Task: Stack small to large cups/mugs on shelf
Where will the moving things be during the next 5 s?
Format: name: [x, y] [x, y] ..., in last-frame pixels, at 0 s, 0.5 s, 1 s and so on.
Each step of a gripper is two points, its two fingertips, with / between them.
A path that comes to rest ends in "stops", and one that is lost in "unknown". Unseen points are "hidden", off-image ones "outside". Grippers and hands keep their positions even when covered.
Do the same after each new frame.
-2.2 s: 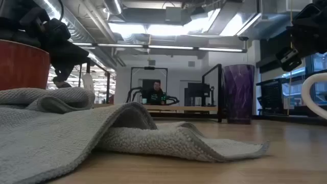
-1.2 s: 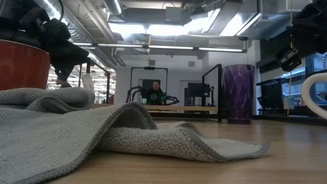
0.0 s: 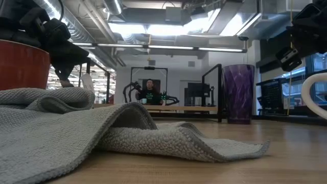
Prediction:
robot's right gripper: [294, 24]/[289, 28] [294, 24]/[289, 28] [294, 24]/[289, 28] outside outside outside outside outside outside outside outside

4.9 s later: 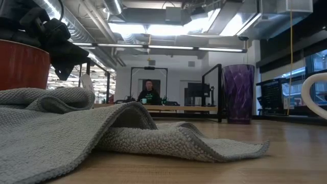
purple plastic tumbler: [239, 94] [239, 94] [239, 94] [239, 94] [239, 94] [239, 94] [239, 94] [241, 94] [248, 80] [233, 54] [203, 55]
robot's right gripper: outside outside [250, 18]/[251, 20] [244, 44]/[247, 46] [238, 60]/[242, 62] [238, 69]/[241, 73] [239, 81]/[244, 83] [239, 77]/[240, 77] [250, 71]/[250, 71] [238, 33]/[238, 33] [199, 42]/[199, 42]

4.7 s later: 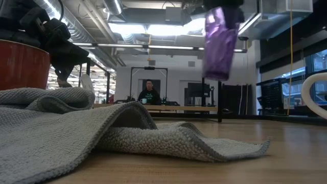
purple plastic tumbler: [221, 43] [191, 63] [190, 73] [190, 82] stops
robot's left gripper: [90, 61]/[88, 56] [90, 61]/[88, 56] [90, 61]/[88, 56] [90, 61]/[88, 56] [90, 61]/[88, 56] [90, 61]/[88, 56] [90, 61]/[88, 56] [90, 61]/[88, 56] [94, 59]/[92, 56] [95, 22]/[94, 16] [96, 7]/[95, 0]
robot's right gripper: [224, 31]/[224, 32] [195, 51]/[196, 51] [198, 65]/[199, 66] [194, 68]/[194, 69] [197, 68]/[197, 69] [199, 70]/[199, 70] [195, 70]/[198, 71] [195, 53]/[198, 55] outside/[195, 5] outside outside

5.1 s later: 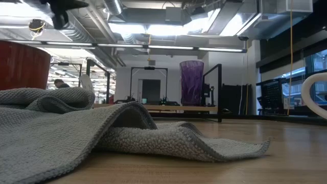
red mug with white handle: [18, 78] [18, 78] [18, 78] [18, 78] [18, 78] [18, 78] [18, 77] [18, 76] [17, 75] [68, 64] [118, 53]
robot's left gripper: [88, 7]/[88, 0] [52, 4]/outside [22, 30]/[18, 24] [17, 42]/[13, 37] [20, 51]/[18, 47] [5, 51]/outside [14, 61]/[11, 58] [15, 71]/[12, 68] [23, 71]/[23, 70] [67, 35]/[67, 34] [122, 30]/[123, 29]
robot's right gripper: outside outside outside/[223, 5] outside/[222, 7] outside/[220, 7] outside/[215, 7] outside/[215, 6] outside/[215, 6] [215, 6]/[217, 12] [222, 6]/[226, 10] outside

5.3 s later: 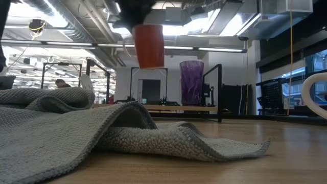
red mug with white handle: [148, 47] [151, 68] [150, 75] [149, 81] [150, 85] stops
robot's left gripper: [141, 42]/[142, 42] [148, 61]/[148, 61] [144, 67]/[145, 67] [141, 74]/[142, 73] [144, 78]/[145, 78] [145, 77]/[147, 76] [147, 68]/[149, 67] [166, 57]/[167, 56] [175, 65]/[176, 65] [179, 67]/[180, 67] [179, 68]/[180, 67]

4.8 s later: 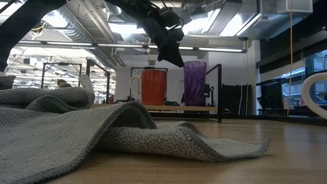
red mug with white handle: [152, 87] [152, 87] [152, 87] [152, 87] [156, 87] [158, 87] [160, 87] stops
robot's left gripper: [181, 66]/[182, 66] [165, 69]/[166, 68] [140, 71]/[142, 70] [131, 81]/[132, 80] [138, 83]/[139, 82] [146, 81]/[147, 80] [142, 82]/[143, 81] [142, 80]/[142, 79] [144, 78]/[144, 77] [141, 88]/[141, 87] [142, 88]/[142, 86]
robot's right gripper: outside outside outside outside outside outside outside [194, 21]/[194, 21] [180, 49]/[180, 49] [175, 64]/[175, 64] [173, 74]/[173, 74]

